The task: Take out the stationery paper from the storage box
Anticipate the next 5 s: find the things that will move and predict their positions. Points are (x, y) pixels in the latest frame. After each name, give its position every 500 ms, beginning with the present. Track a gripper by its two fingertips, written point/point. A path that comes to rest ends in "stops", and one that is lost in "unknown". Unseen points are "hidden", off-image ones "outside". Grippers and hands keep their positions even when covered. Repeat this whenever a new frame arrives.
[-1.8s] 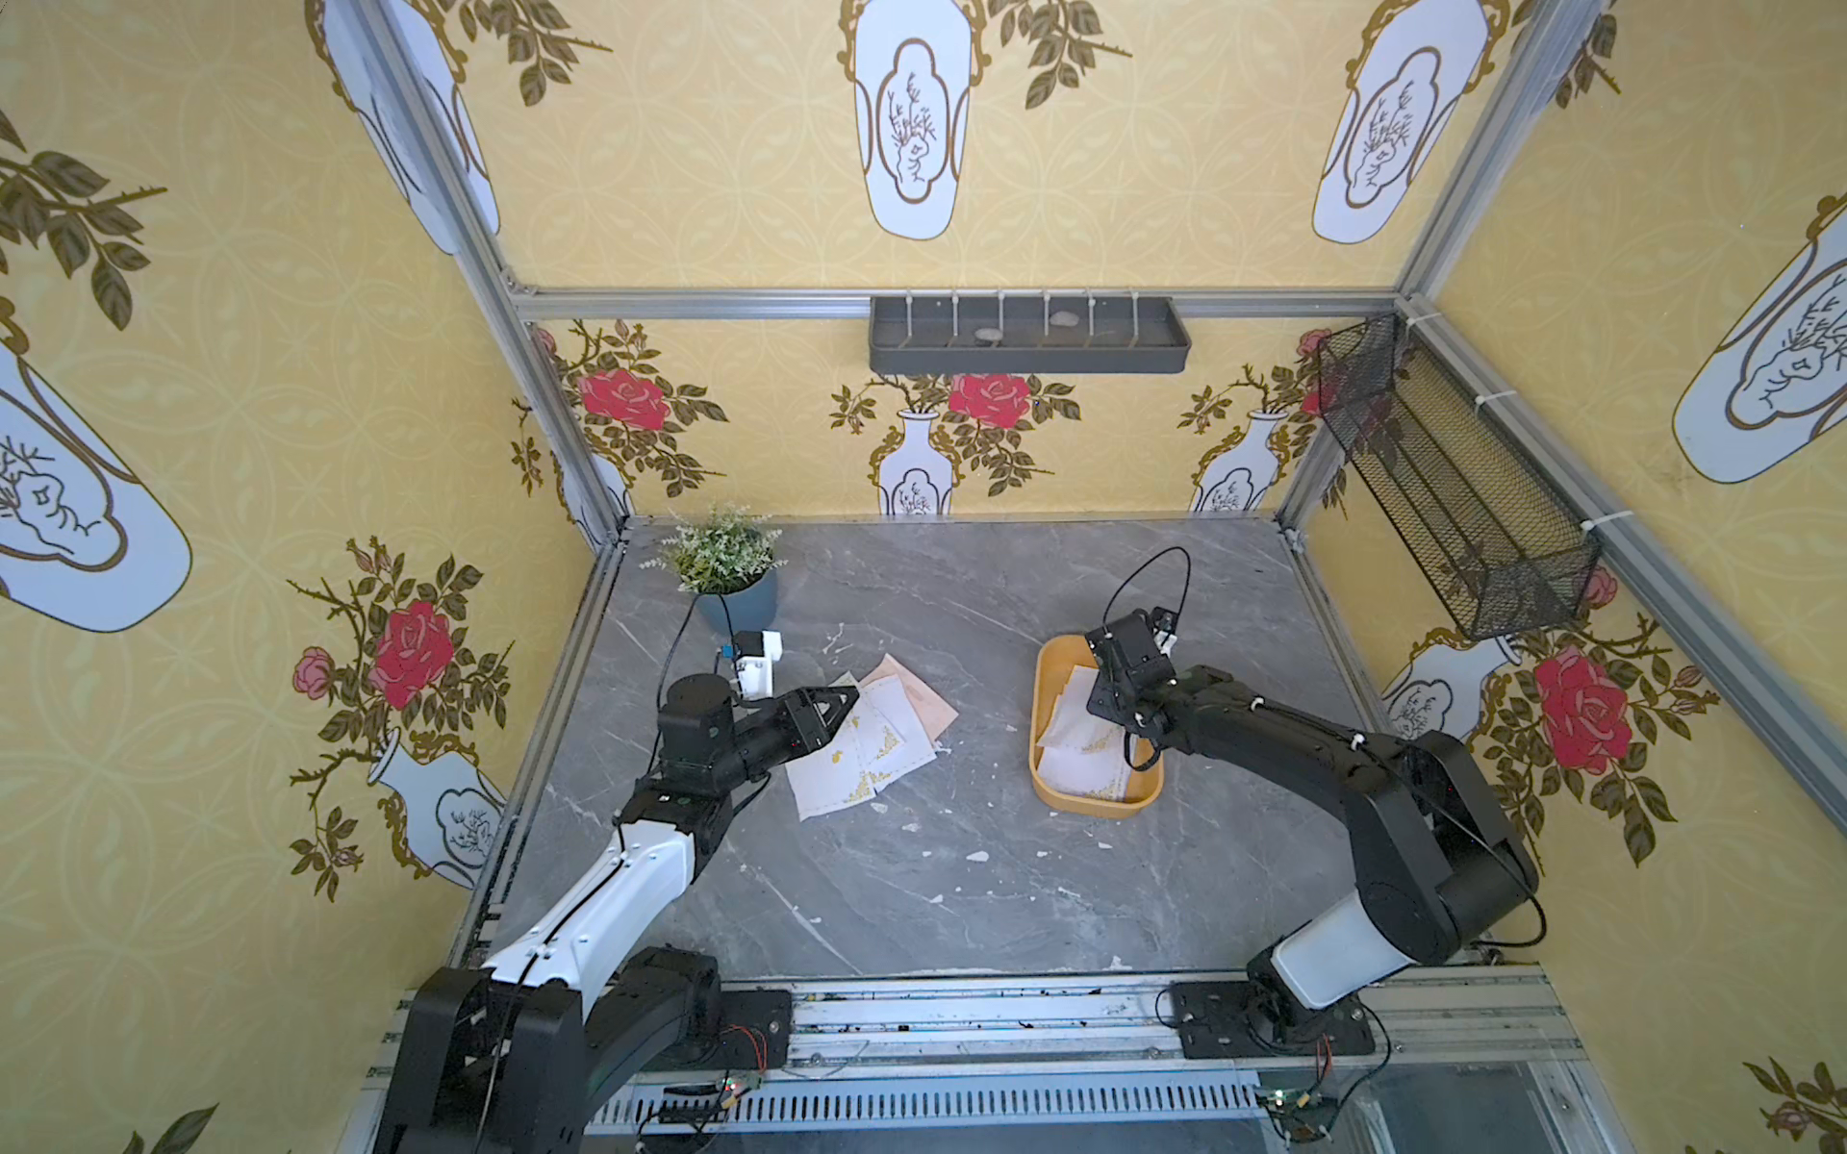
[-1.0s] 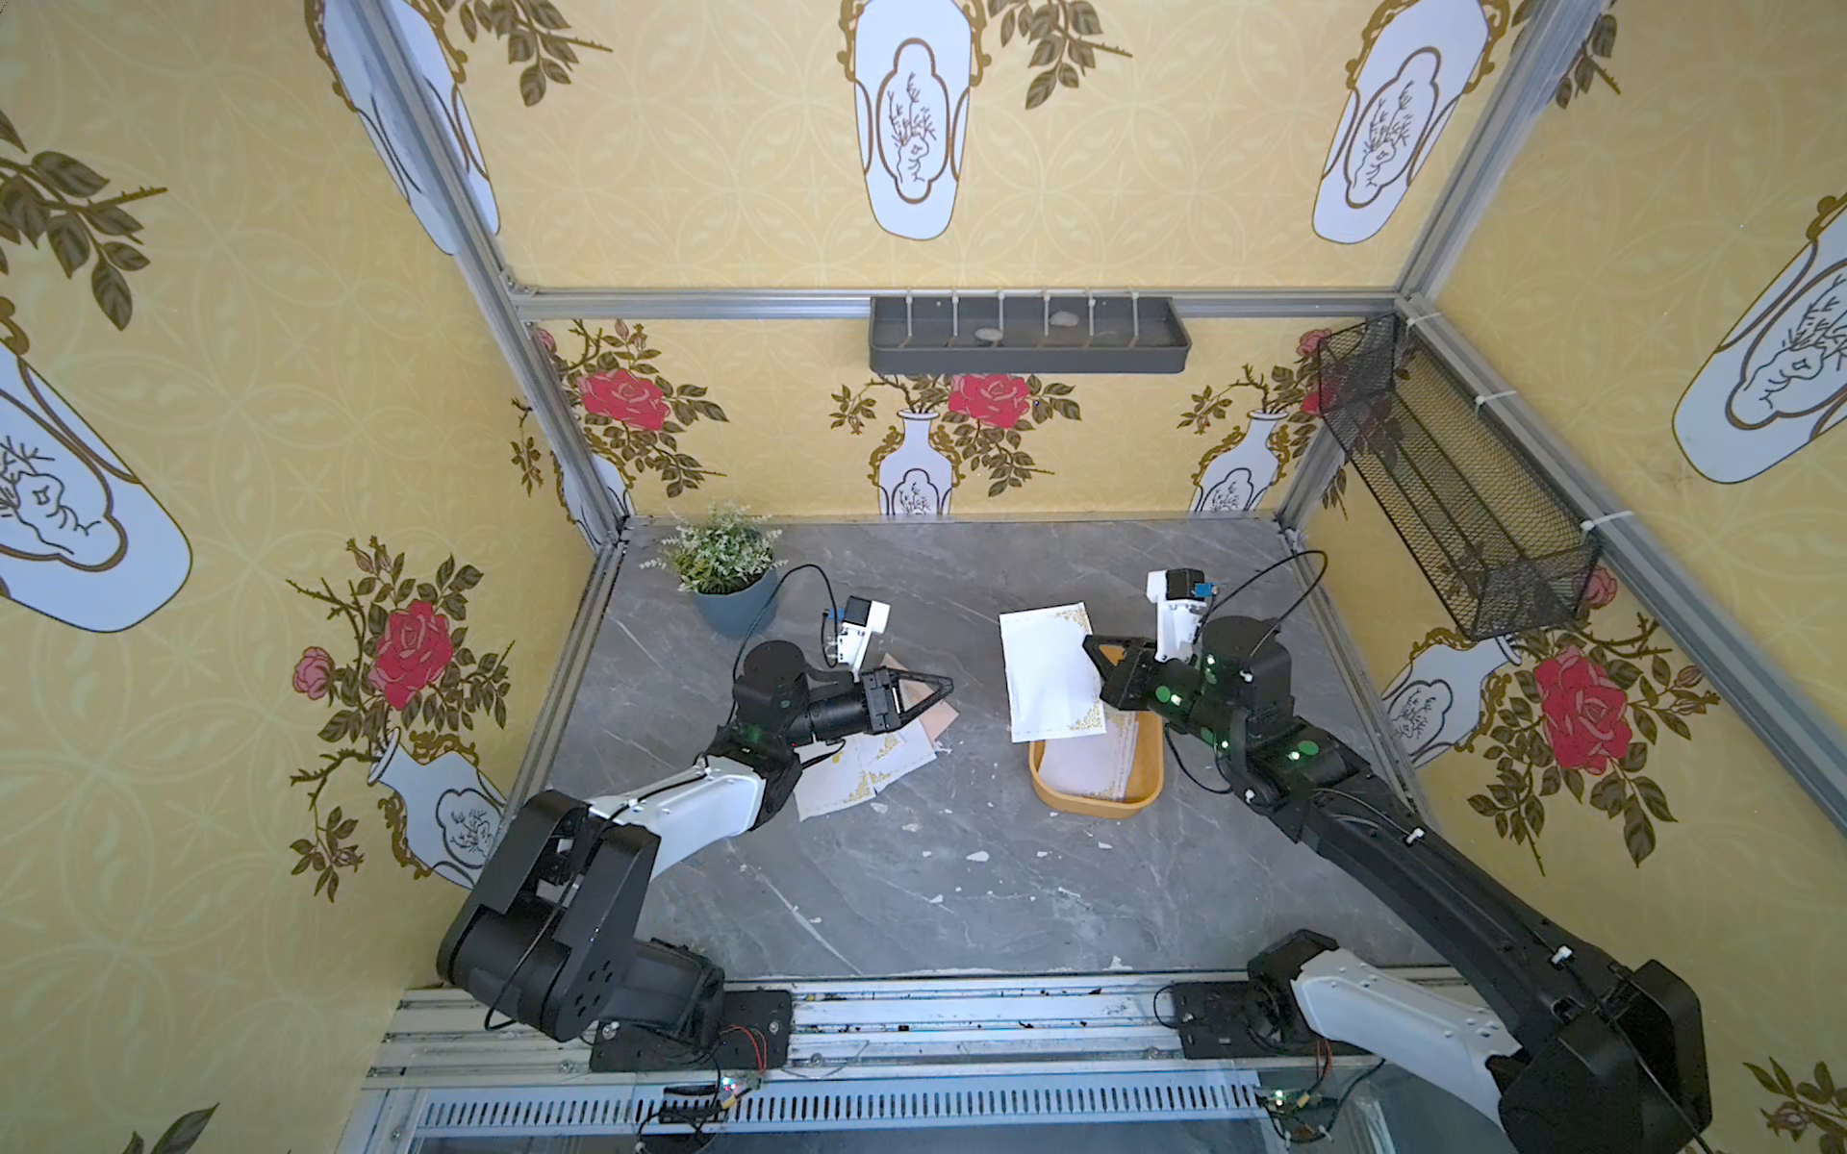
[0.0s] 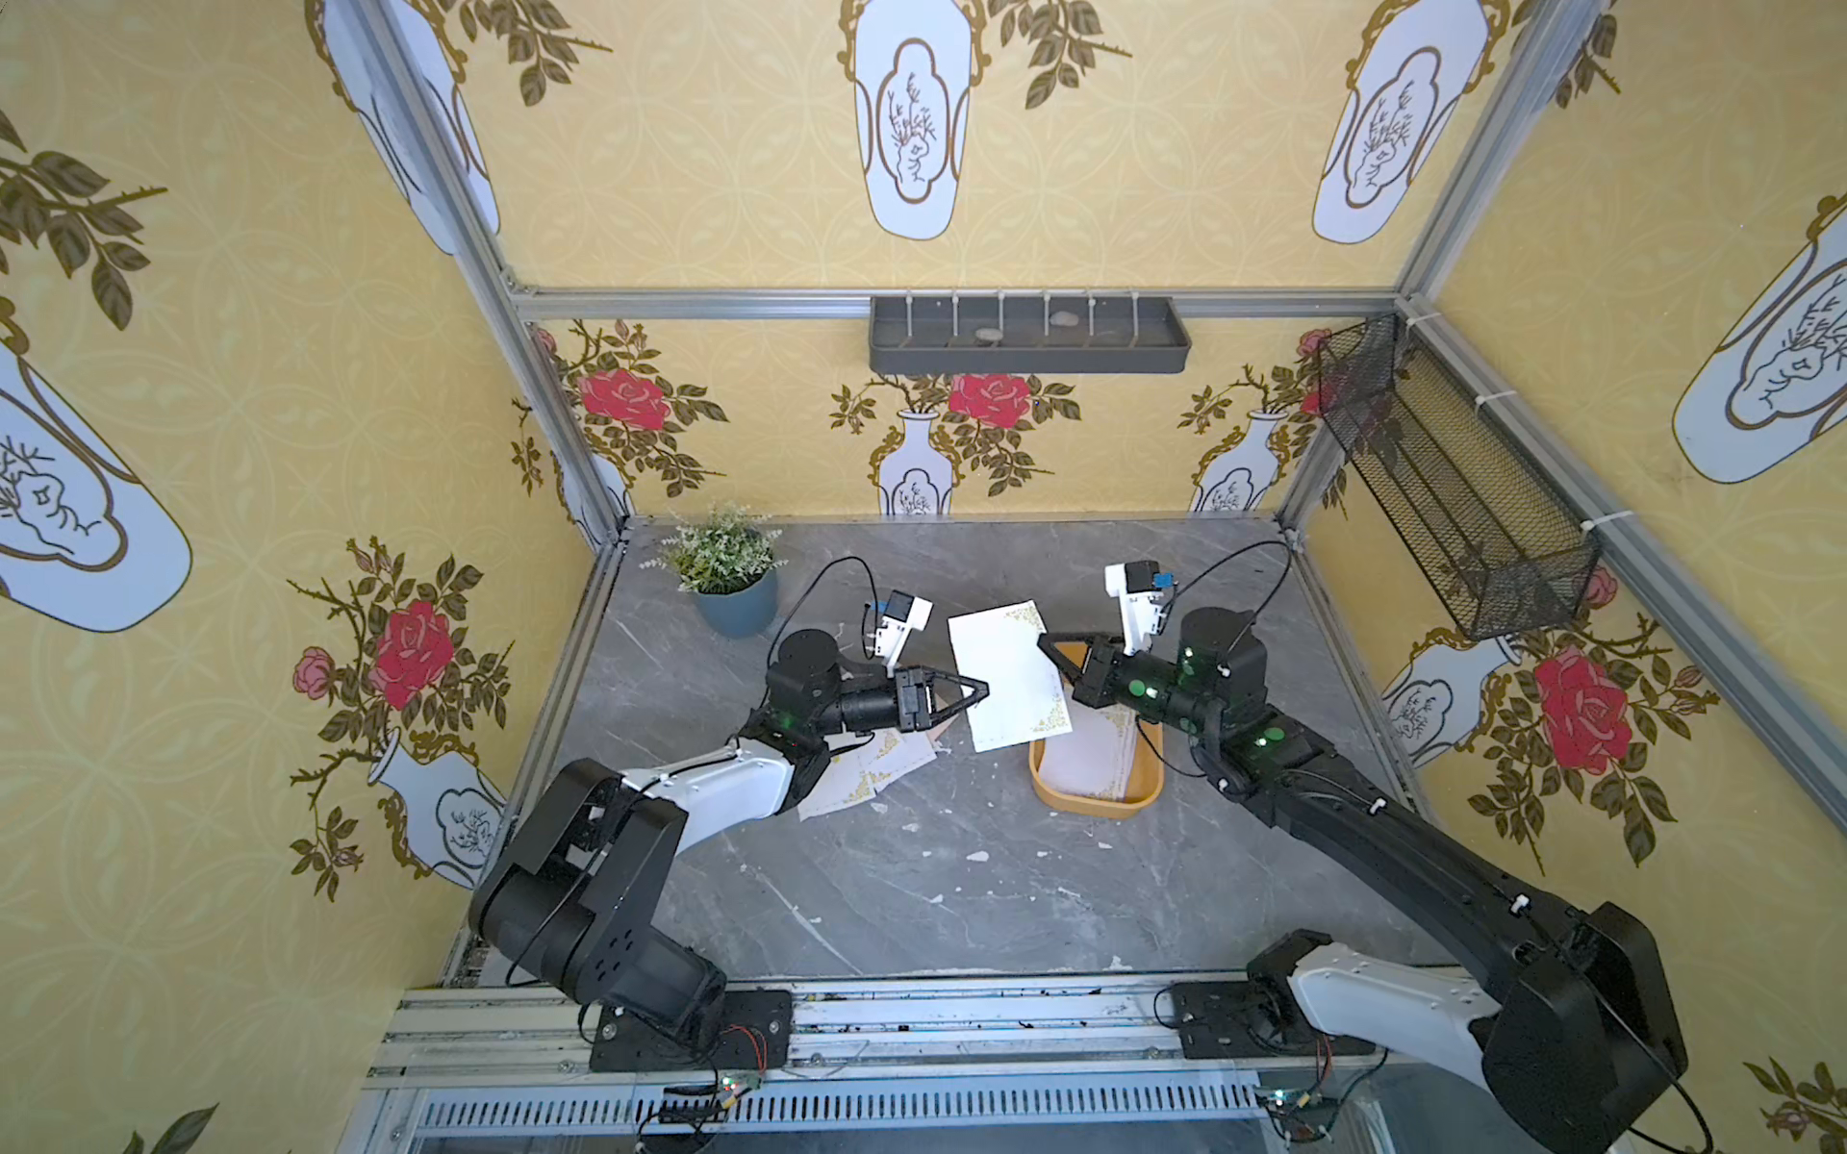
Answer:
white stationery sheet: (1010, 675) (1007, 678) (1010, 684) (1010, 685) (1010, 690) (1010, 690) (1010, 690) (1003, 687) (956, 679) (884, 687) (862, 710)
robot's left gripper: (987, 690)/(988, 691) (985, 694)/(986, 694) (987, 698)/(987, 698) (987, 702)/(988, 702) (987, 704)/(988, 704) (988, 703)/(988, 704) (988, 704)/(988, 704) (985, 705)/(986, 705) (927, 688)/(928, 688) (878, 695)/(879, 694) (844, 709)/(869, 691)
robot's right gripper: (1039, 640)/(1040, 640) (1033, 639)/(1066, 635) (1012, 654)/(1024, 652) (1020, 639)/(1024, 637) (1028, 633)/(1034, 630) (1029, 627)/(1031, 626) (1023, 653)/(1027, 651) (1022, 665)/(1025, 664) (1016, 669)/(1035, 667) (1016, 672)/(1040, 672) (1022, 670)/(1057, 674)

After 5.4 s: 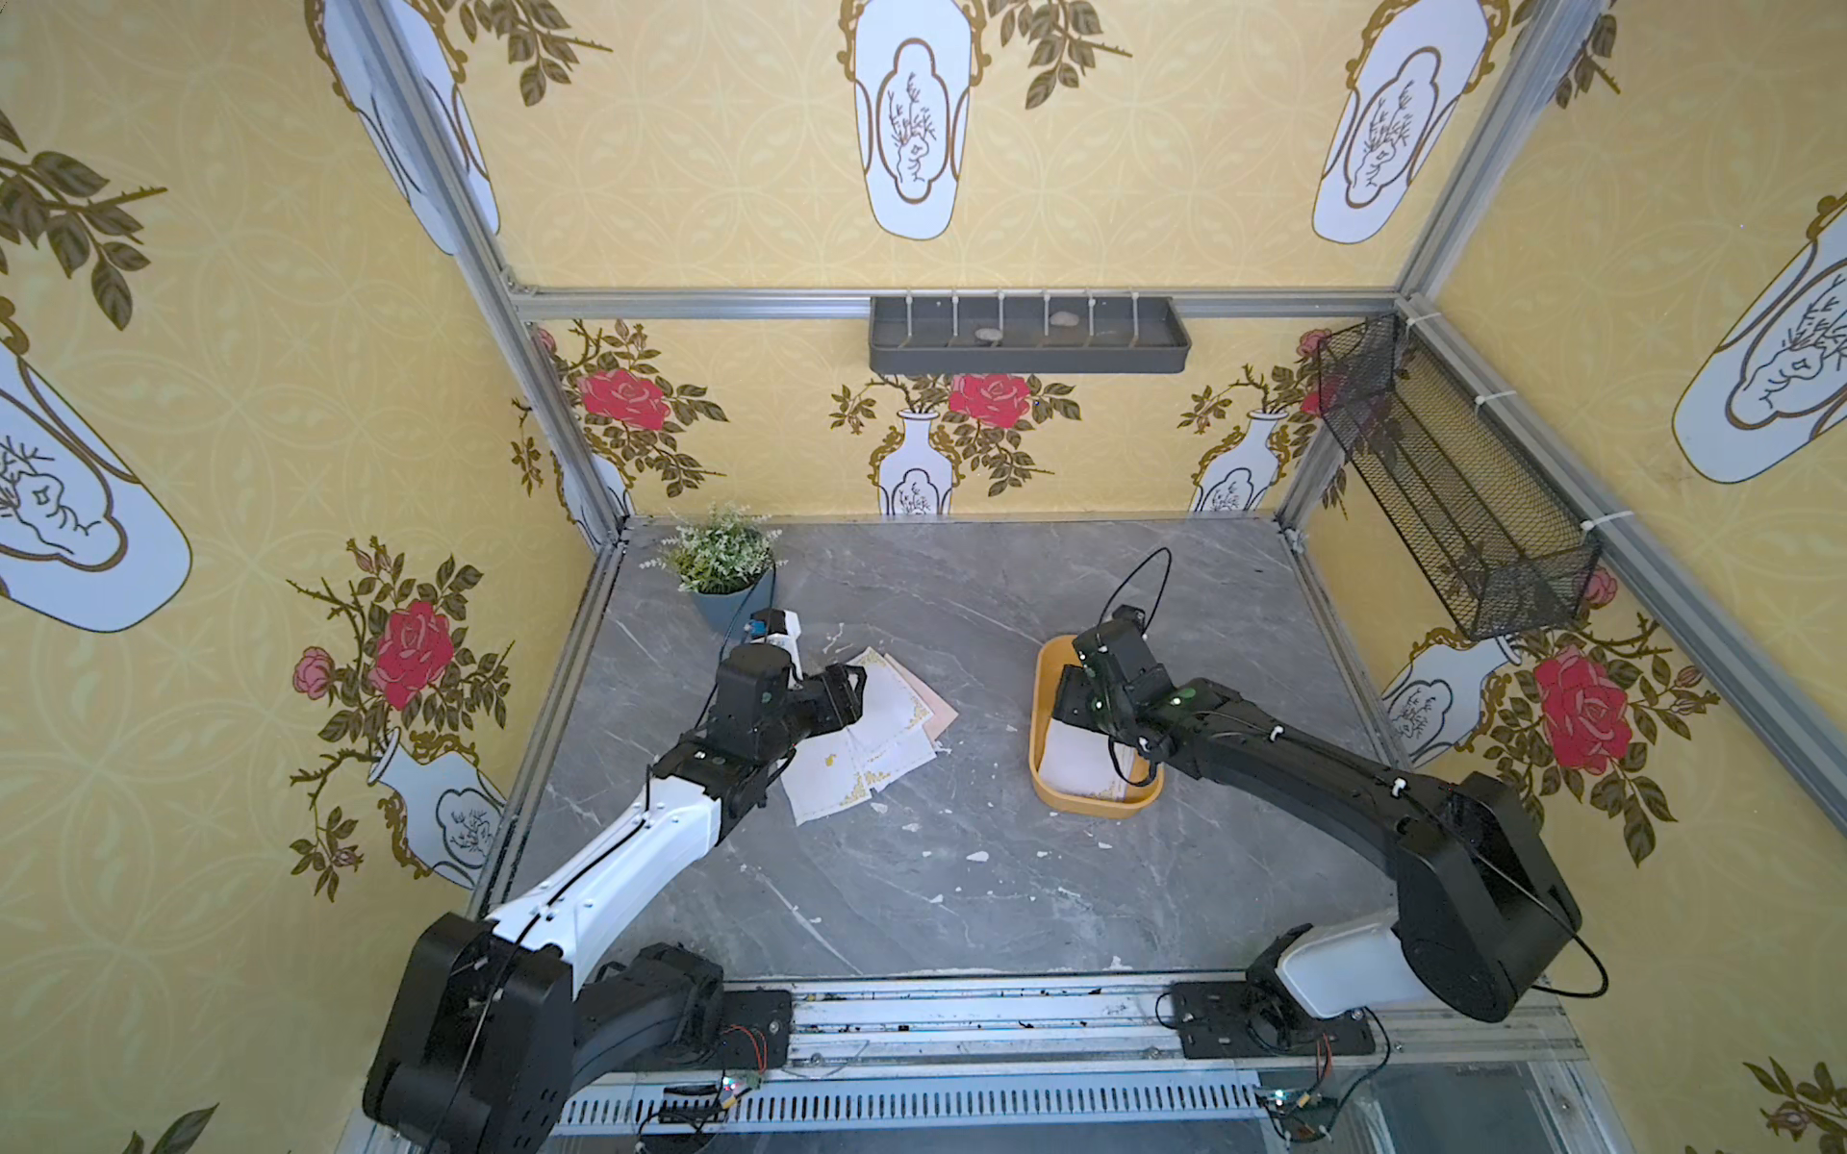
white stationery sheet: (1088, 744) (1088, 744) (1087, 744) (1085, 741) (1089, 731) (1075, 706) (1050, 671) (1026, 664) (1013, 664) stops
robot's left gripper: (818, 685)/(862, 673) (812, 698)/(858, 689) (817, 698)/(861, 690) (820, 698)/(858, 690) (829, 698)/(864, 691) (915, 691)/(935, 688) (973, 692)/(982, 691) (990, 693)/(998, 691) stops
robot's right gripper: (1059, 689)/(1105, 701) (1099, 714)/(1131, 727) (1100, 732)/(1130, 744) (1107, 734)/(1111, 736) (1108, 709)/(1110, 710) (1115, 677)/(1116, 677) (1087, 648)/(1088, 648) (1062, 639)/(1062, 639) (1050, 643)/(1051, 643) (1065, 635)/(1098, 650) (1027, 657)/(1034, 659)

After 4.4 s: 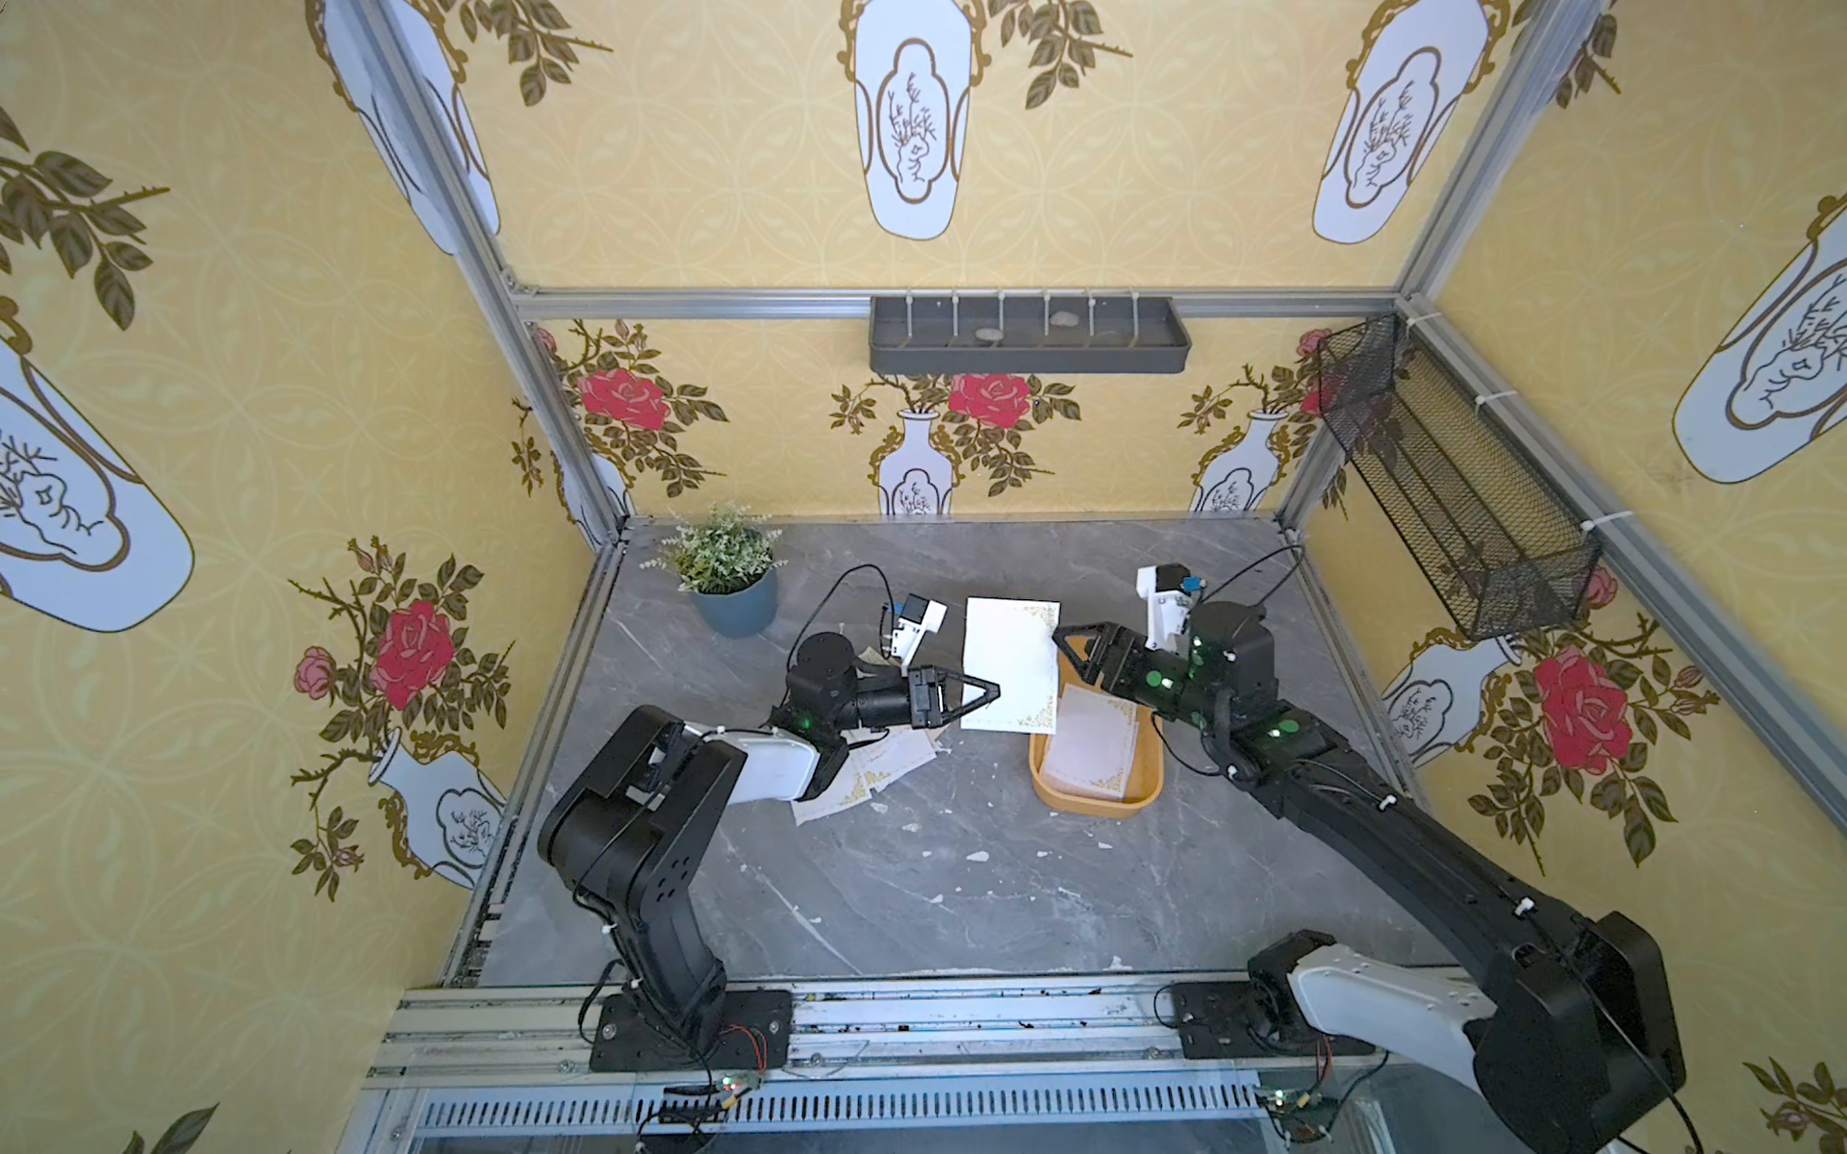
white stationery sheet: (1010, 666) (1009, 668) (1007, 669) (1002, 672) (1000, 680) (988, 677) (937, 653) (890, 654) (878, 667) stops
robot's left gripper: (998, 692)/(999, 692) (996, 694)/(997, 694) (996, 694)/(996, 694) (988, 697)/(988, 698) (987, 708)/(987, 708) (980, 711)/(981, 711) (911, 681)/(912, 681) (885, 667)/(887, 666) (851, 692)/(887, 675) (812, 673)/(860, 660) (805, 688)/(853, 675)
robot's right gripper: (1056, 633)/(1085, 645) (1033, 658)/(1043, 660) (1024, 646)/(1024, 646) (1022, 634)/(1026, 634) (1021, 630)/(1021, 630) (1021, 629)/(1027, 628) (1032, 632)/(1046, 633) (1036, 641)/(1055, 642) (1037, 650)/(1076, 657) (1044, 703)/(1106, 717) (1077, 722)/(1137, 746)

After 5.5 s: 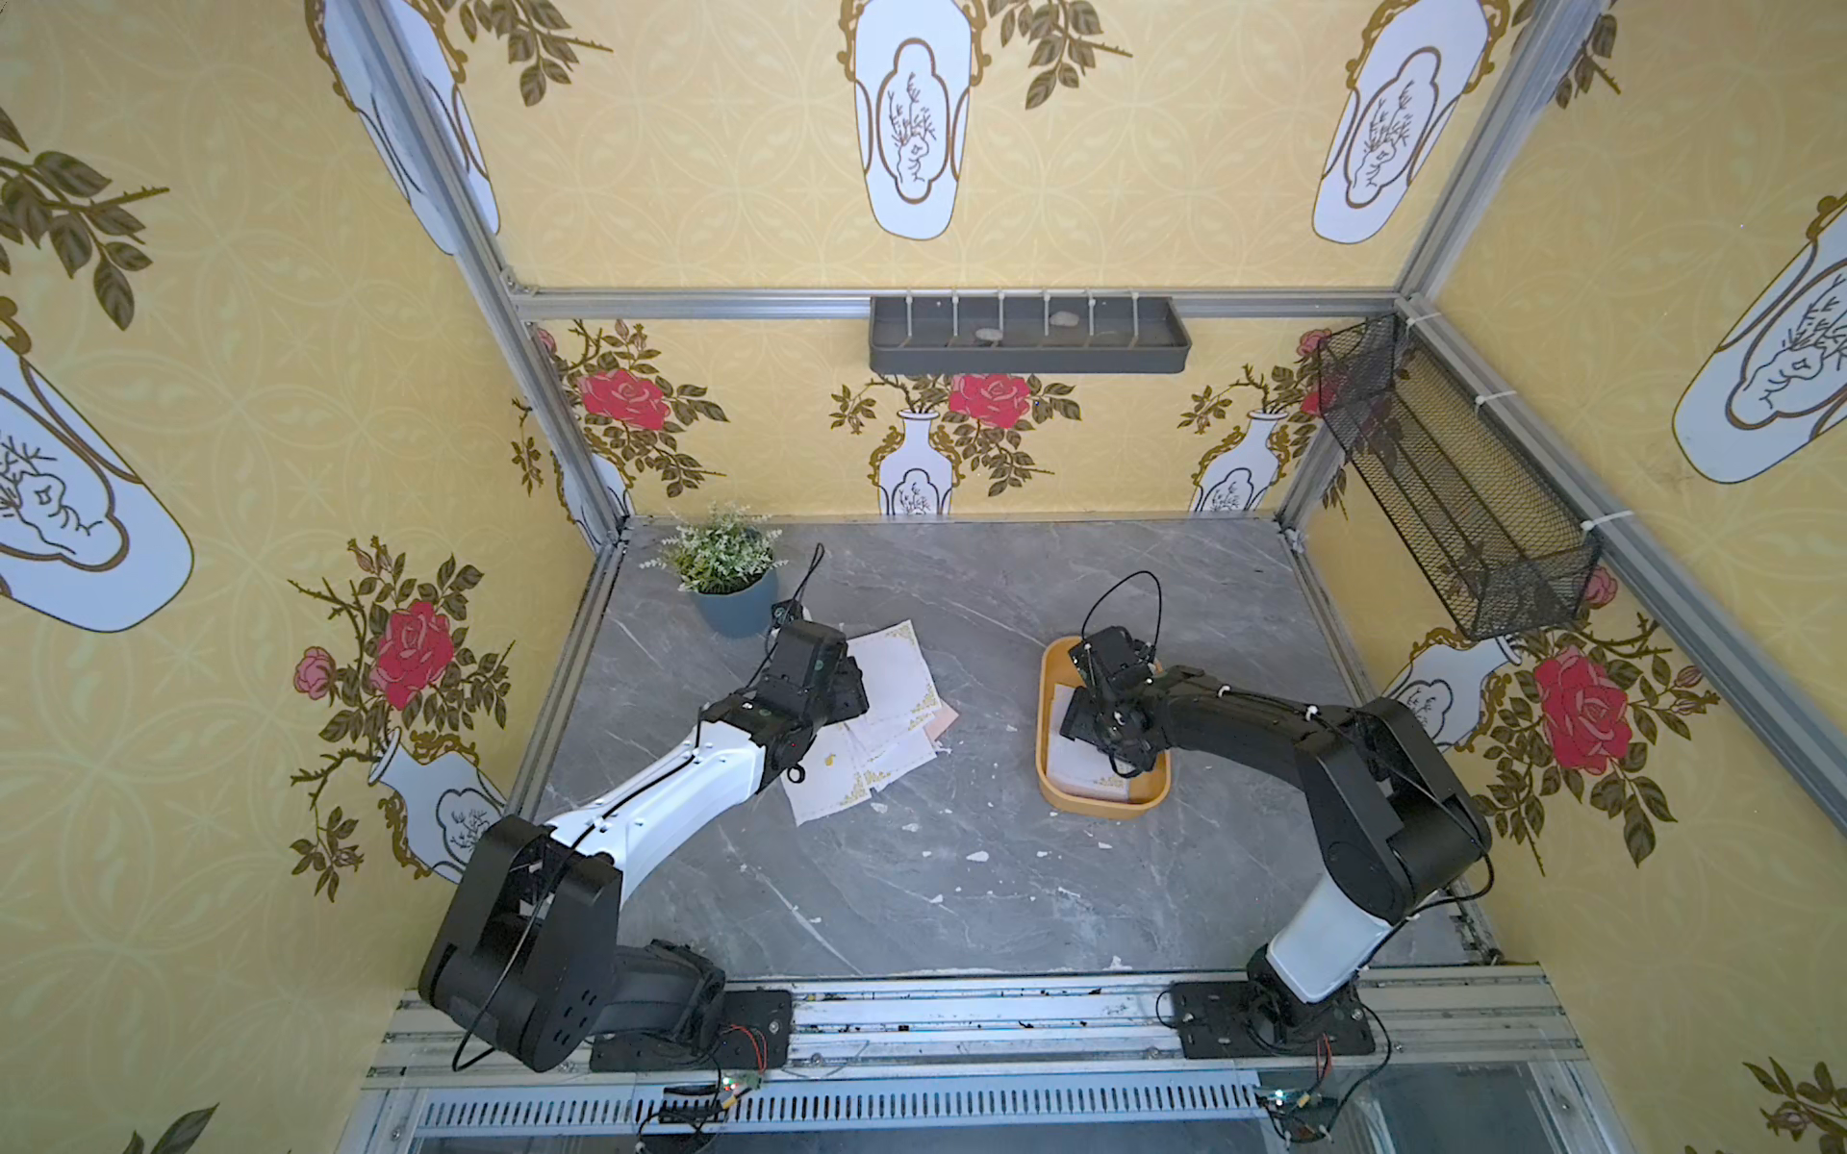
white stationery sheet: (1091, 741) (1084, 734) (1085, 724) (1087, 724) (1086, 720) (1087, 721) (1102, 691) (1076, 666) (1042, 650) (1019, 650) (1013, 655)
robot's left gripper: (807, 688)/(855, 675) (809, 690)/(857, 678) (812, 691)/(859, 678) (814, 690)/(861, 678) (813, 691)/(860, 678) (814, 693)/(860, 680) (856, 693)/(895, 682) (937, 675)/(951, 666) (986, 665)/(994, 662) (1005, 660)/(1011, 660) (1009, 657)/(1011, 658)
robot's right gripper: (1075, 725)/(1125, 746) (1074, 708)/(1094, 715) (1066, 706)/(1110, 721) (1085, 697)/(1128, 710) (1107, 691)/(1113, 693) (1116, 691)/(1117, 692) (1117, 651)/(1118, 651) (1099, 627)/(1100, 627) (1059, 611)/(1060, 611) (1041, 616)/(1041, 616) (1041, 614)/(1041, 614)

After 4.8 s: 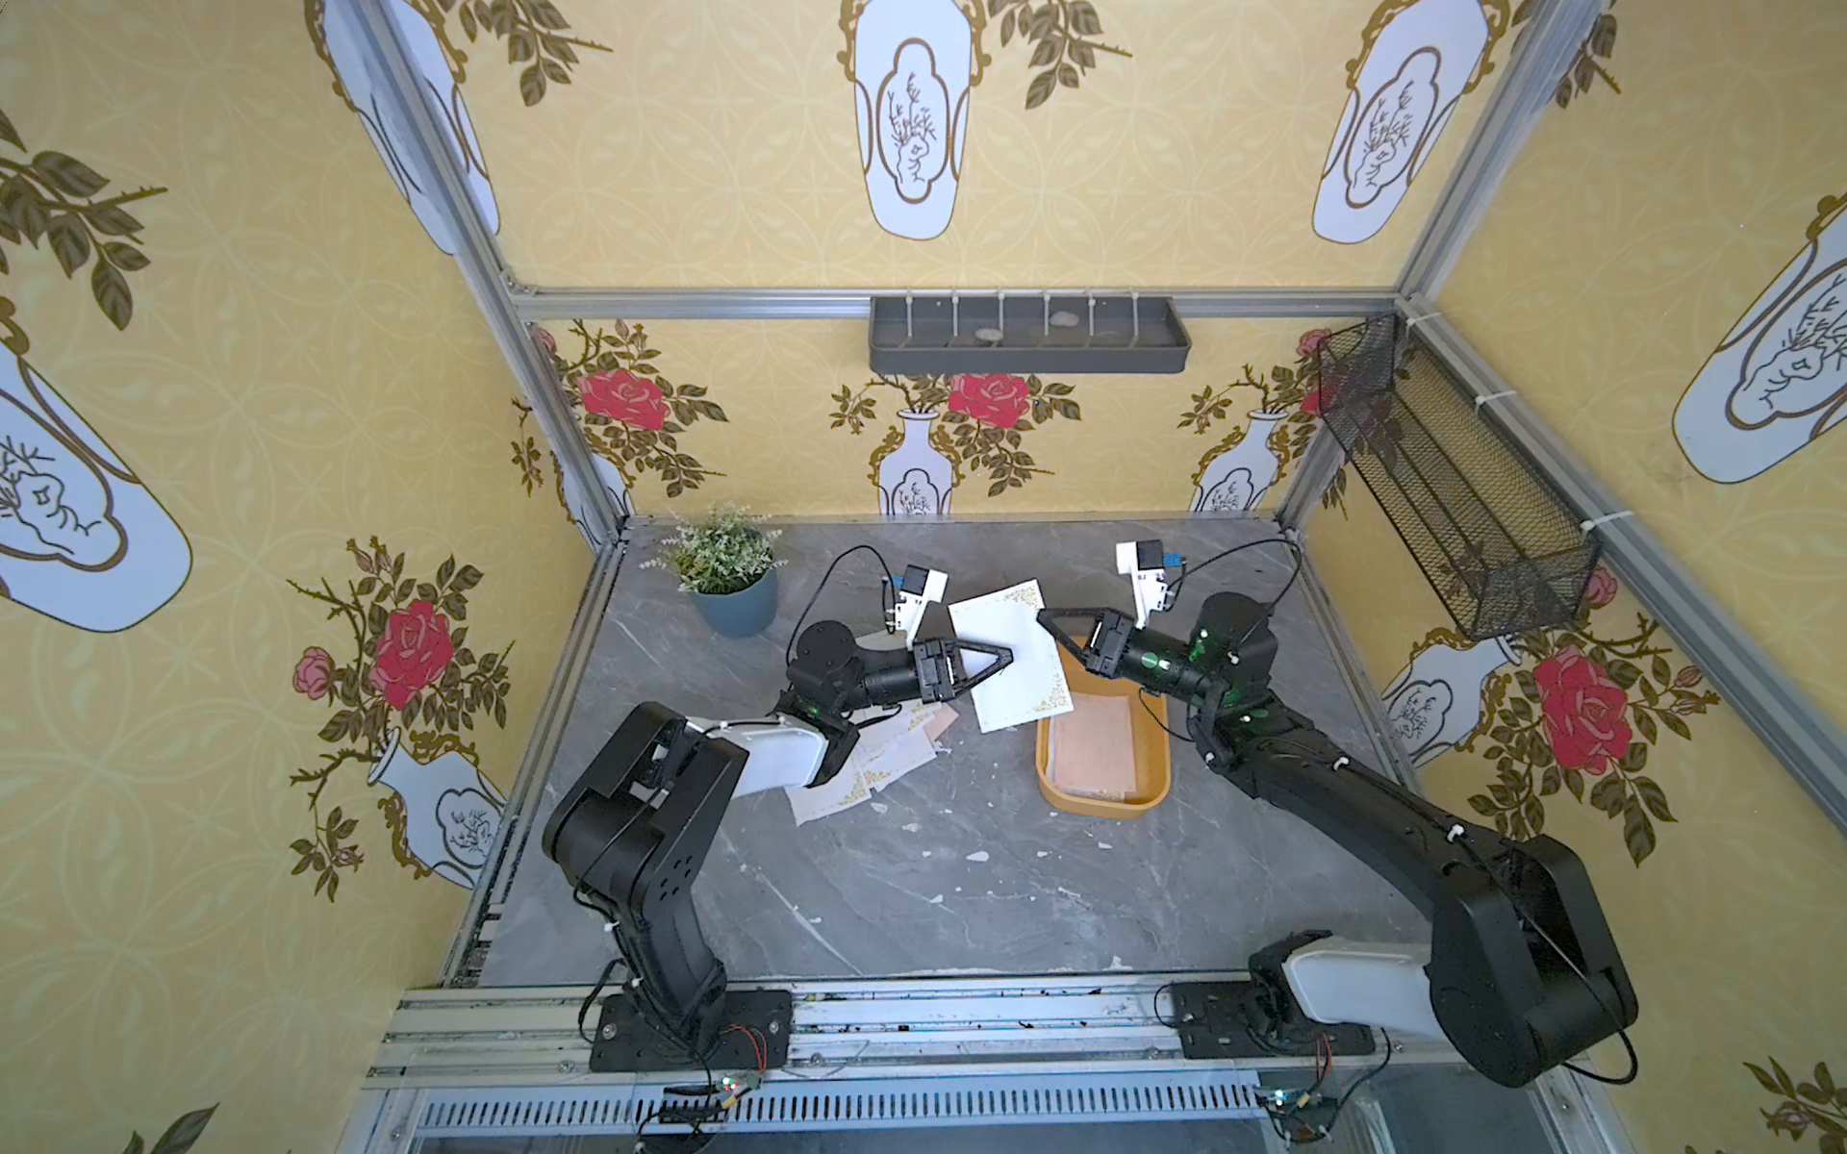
white stationery sheet: (1010, 655) (1005, 663) (992, 675) (981, 694) (983, 700) (984, 703) (982, 704) (978, 704) (941, 690) (846, 727) (840, 736)
robot's left gripper: (1008, 656)/(1011, 657) (1010, 657)/(1011, 657) (986, 670)/(987, 671) (970, 697)/(971, 698) (974, 701)/(975, 701) (974, 701)/(975, 702) (972, 703)/(972, 704) (970, 703)/(971, 704) (940, 688)/(941, 688) (869, 695)/(870, 695) (806, 730)/(847, 717)
robot's right gripper: (1039, 615)/(1039, 615) (1044, 615)/(1044, 615) (1041, 620)/(1063, 621) (1024, 631)/(1042, 631) (996, 640)/(998, 638) (999, 642)/(1003, 638) (1007, 648)/(1007, 648) (1006, 656)/(1009, 654) (1003, 659)/(1017, 656) (1004, 665)/(1023, 664) (1019, 659)/(1062, 666)

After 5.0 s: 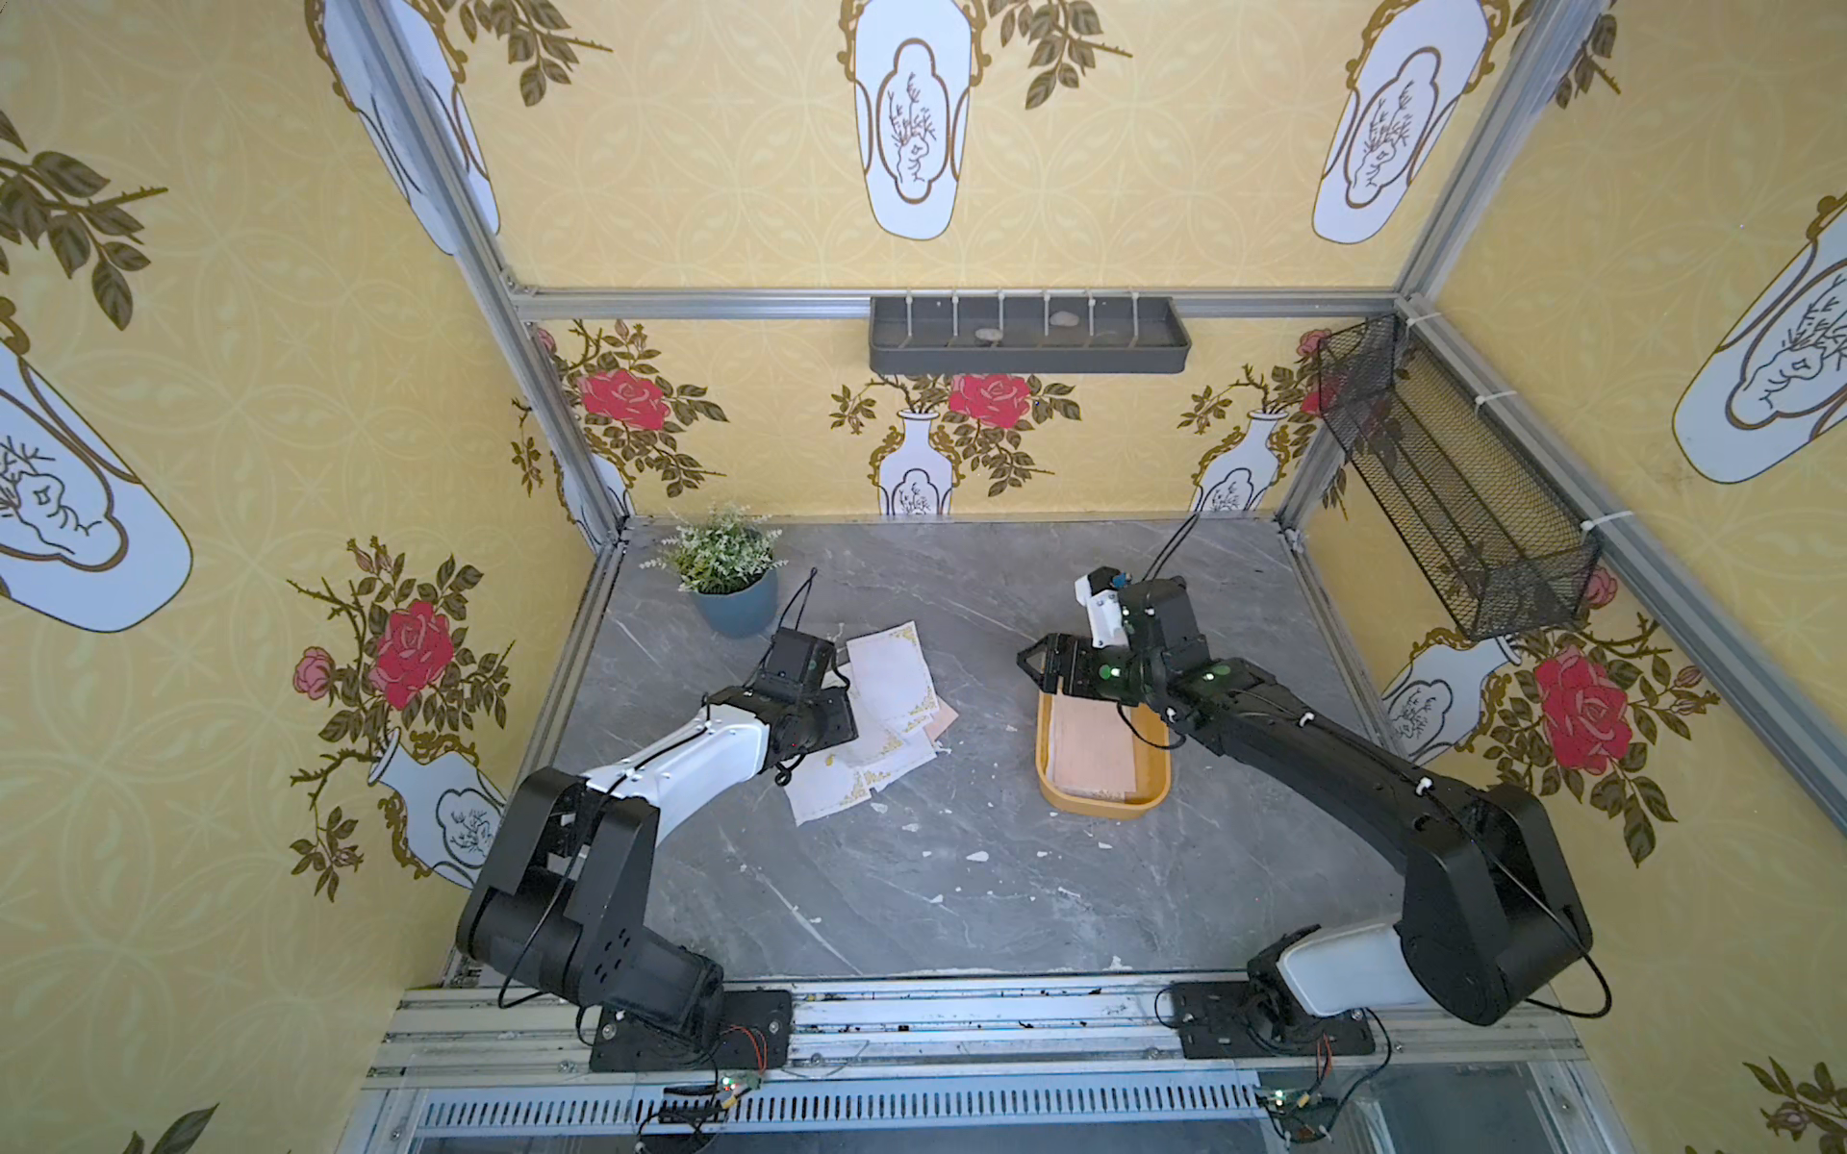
robot's left gripper: (806, 730)/(847, 717) (742, 729)/(799, 705) (742, 728)/(799, 703) (747, 727)/(803, 702) (763, 724)/(818, 701) (778, 719)/(831, 698) (778, 718)/(831, 696) (777, 718)/(831, 697) (776, 720)/(830, 699) (776, 720)/(830, 699) (851, 698)/(894, 687)
robot's right gripper: (1019, 659)/(1062, 666) (1066, 712)/(1119, 717) (1086, 717)/(1136, 721) (1100, 716)/(1115, 717) (1111, 704)/(1113, 704) (1085, 713)/(1132, 717) (1048, 706)/(1091, 712) (1082, 705)/(1125, 712) (1102, 711)/(1108, 712) (1108, 698)/(1110, 699) (1109, 648)/(1111, 648)

